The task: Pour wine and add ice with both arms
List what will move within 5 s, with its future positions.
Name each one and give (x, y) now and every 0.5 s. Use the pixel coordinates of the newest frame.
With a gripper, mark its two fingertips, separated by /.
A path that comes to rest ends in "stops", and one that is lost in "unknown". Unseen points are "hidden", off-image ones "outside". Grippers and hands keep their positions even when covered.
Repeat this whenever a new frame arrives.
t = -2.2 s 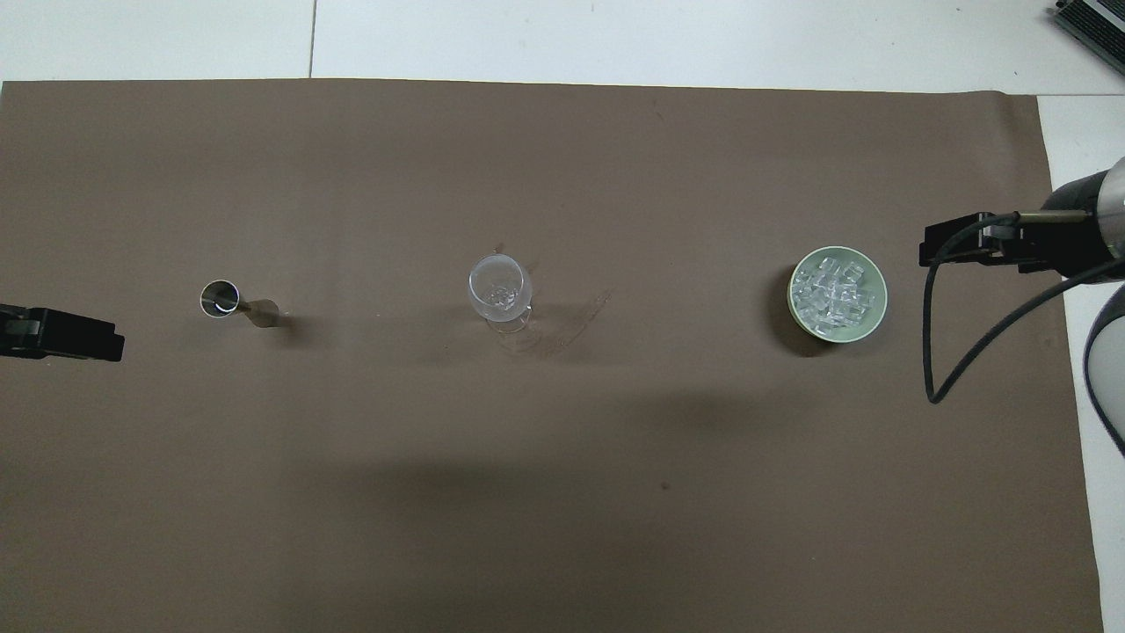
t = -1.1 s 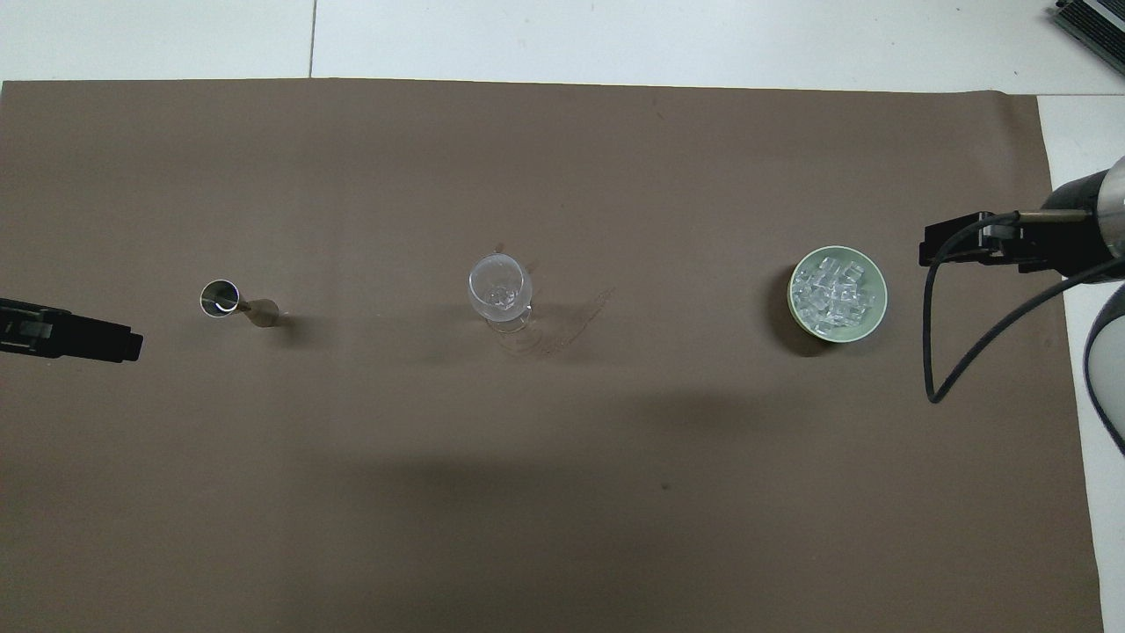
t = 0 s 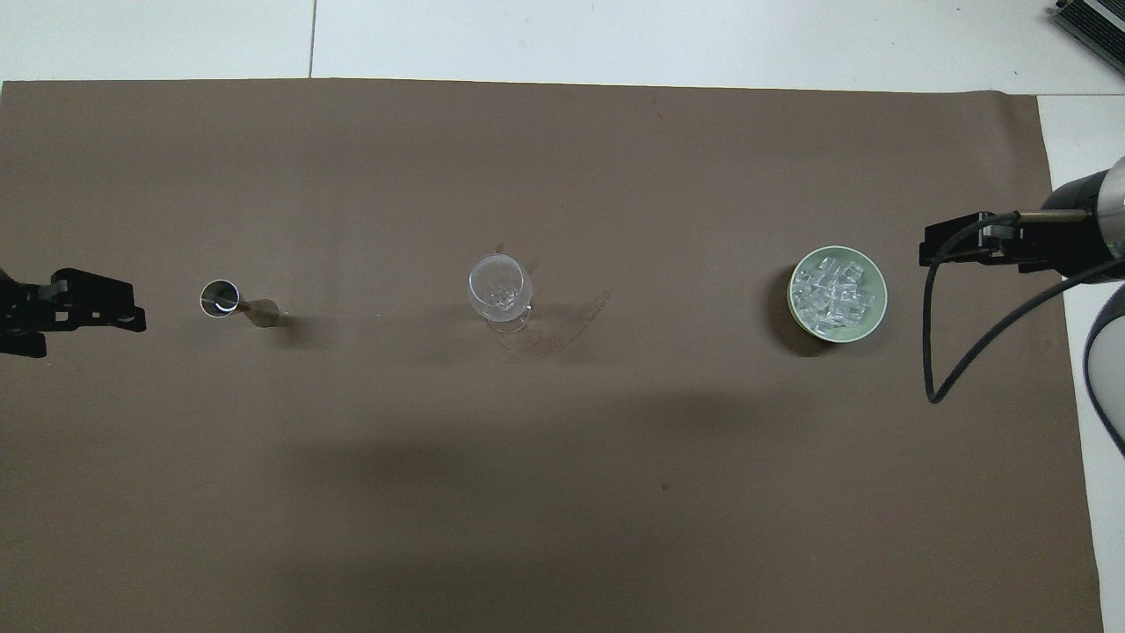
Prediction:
robot's left gripper: (135, 322)/(40, 346) (159, 281)/(95, 339) (156, 245)/(134, 323) (163, 240)/(161, 311) (180, 251)/(185, 313) (211, 264)/(215, 327) (227, 273)/(230, 336) (242, 275)/(244, 338) (245, 279)/(247, 338) (252, 290)/(254, 331) (256, 302)/(257, 319)

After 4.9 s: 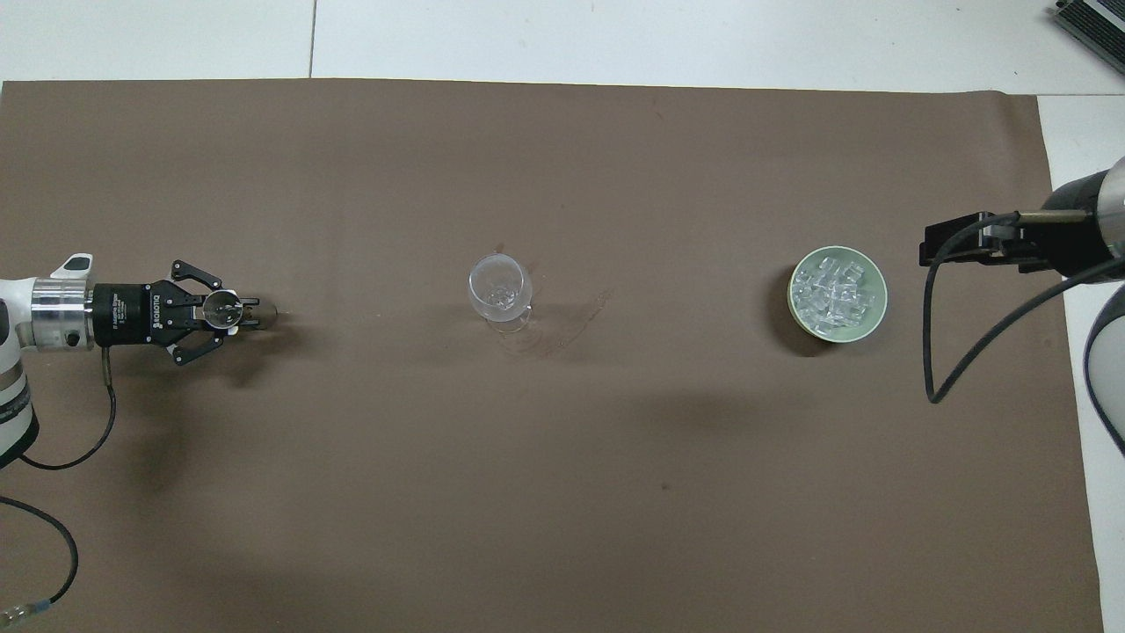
metal jigger: (239, 311) (235, 307) (229, 301) (237, 282) (259, 266) (316, 257) (388, 245) (423, 236) (446, 244) (458, 257) (461, 265)
robot's left gripper: (256, 302)/(257, 319) (257, 302)/(258, 319) (249, 295)/(250, 312) (258, 275)/(259, 293) (278, 259)/(279, 278) (339, 252)/(340, 271) (403, 241)/(406, 260) (431, 231)/(435, 250) (455, 240)/(459, 259) (458, 248)/(460, 267) (461, 253)/(462, 272)

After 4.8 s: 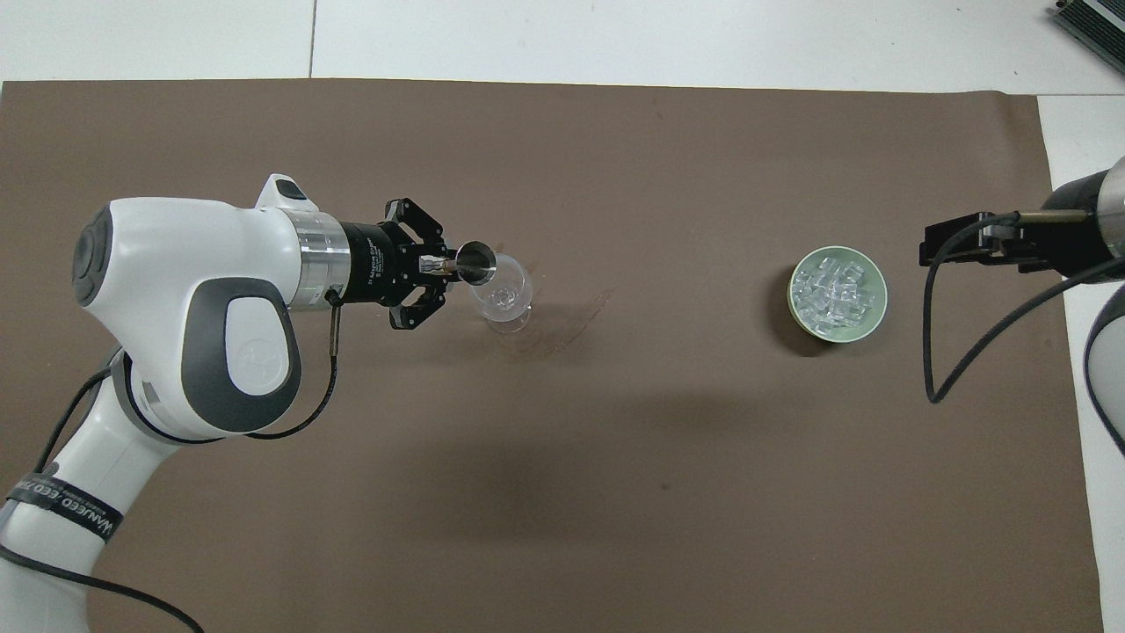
robot's left gripper: (462, 253)/(463, 272) (456, 252)/(455, 271) (441, 239)/(441, 259) (446, 232)/(445, 251) (444, 230)/(442, 249) (438, 224)/(435, 243) (443, 226)/(440, 245) (442, 226)/(438, 245) (447, 225)/(442, 243) stops

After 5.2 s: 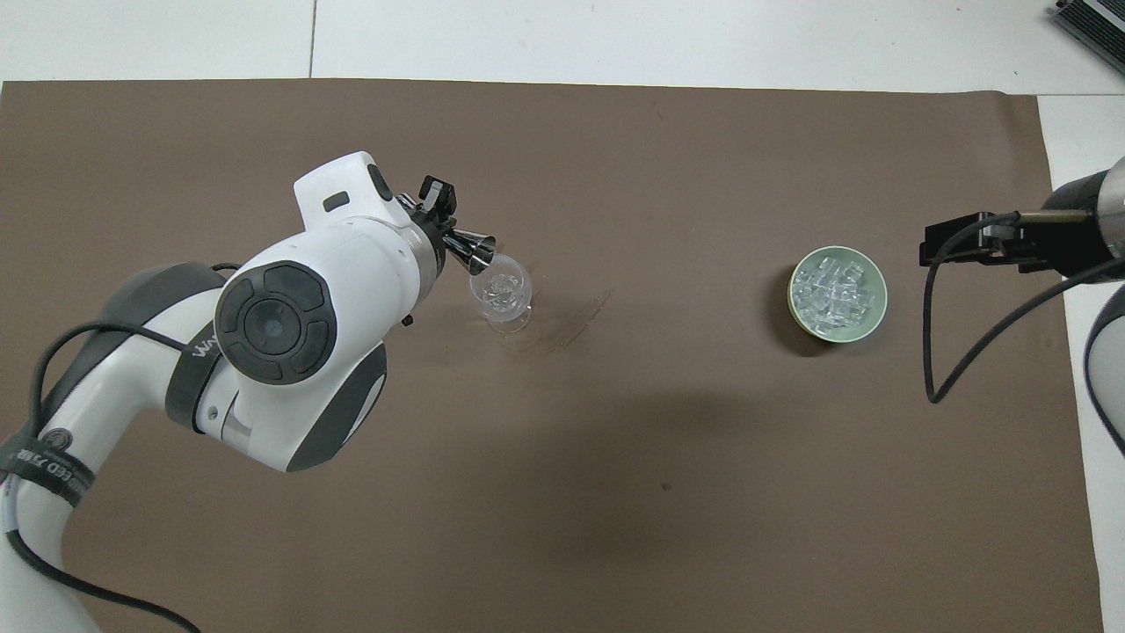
metal jigger: (466, 248) (466, 250) (464, 248) (467, 248) (468, 248) (465, 236) (466, 230) (464, 230) (464, 231) (464, 235) (411, 205)
robot's left gripper: (447, 219)/(441, 236) (446, 220)/(440, 237) (443, 217)/(435, 234) (447, 215)/(438, 232) (445, 214)/(435, 230) (442, 203)/(432, 219) (444, 196)/(433, 212) (441, 195)/(431, 211) (441, 195)/(431, 211) (446, 207)/(439, 224) (408, 202)/(409, 221)

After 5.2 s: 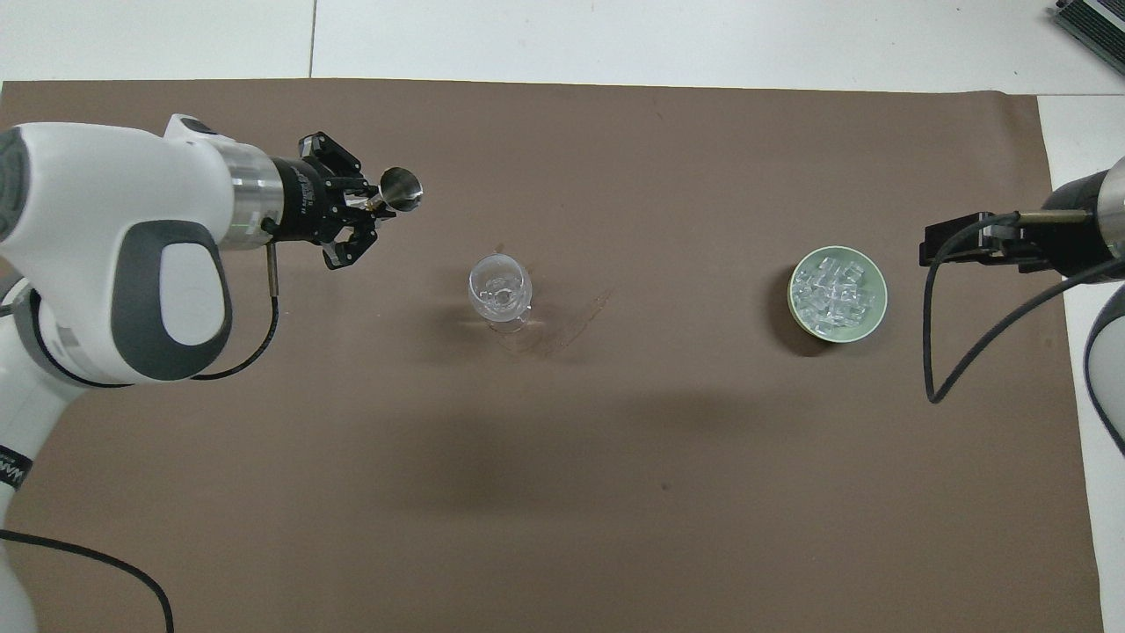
metal jigger: (392, 193) (315, 191) (272, 230) (249, 269) (246, 284) (251, 290) stops
robot's left gripper: (383, 192)/(388, 211) (317, 183)/(325, 199) (286, 227)/(292, 242) (263, 269)/(269, 284) (264, 273)/(270, 287) (268, 282)/(273, 296) (261, 273)/(273, 305) (248, 263)/(269, 320) (240, 267)/(258, 327) (206, 281)/(214, 346) (146, 259)/(140, 329)
robot's right gripper: (1020, 260)/(926, 254) (1018, 260)/(924, 255) (1018, 261)/(924, 256) (1016, 260)/(922, 255) (1025, 253)/(931, 246) (974, 241)/(891, 235) (909, 266)/(839, 263) (896, 287)/(828, 287) (887, 286)/(824, 287) (872, 274)/(816, 277) (865, 280)/(815, 283)

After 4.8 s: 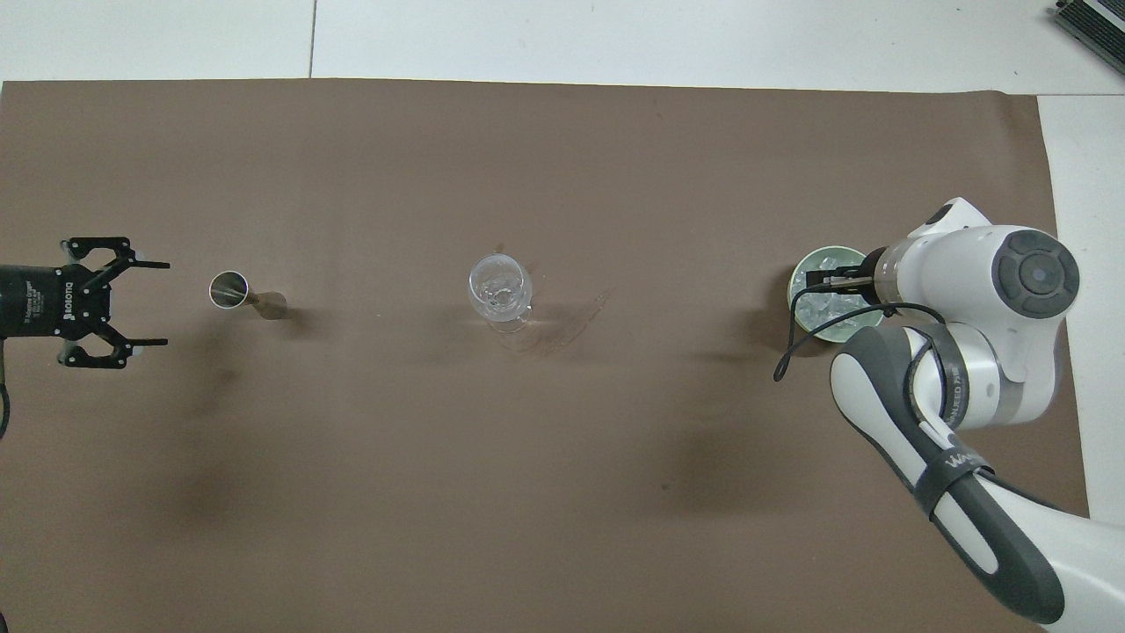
robot's left gripper: (166, 268)/(165, 337) (123, 244)/(102, 311) (111, 261)/(51, 297) (146, 267)/(66, 273) (154, 285)/(66, 280) (109, 296)/(9, 289) (111, 307)/(9, 298) (116, 310)/(16, 300) (102, 329)/(0, 322) stops
robot's right gripper: (867, 277)/(816, 279) (861, 282)/(816, 285) (854, 284)/(821, 287) (849, 290)/(822, 292) (845, 286)/(827, 288) (856, 269)/(836, 270) (871, 267)/(849, 267) (794, 261)/(771, 258) (701, 256)/(677, 251) (582, 236)/(559, 229) (508, 227)/(486, 221)

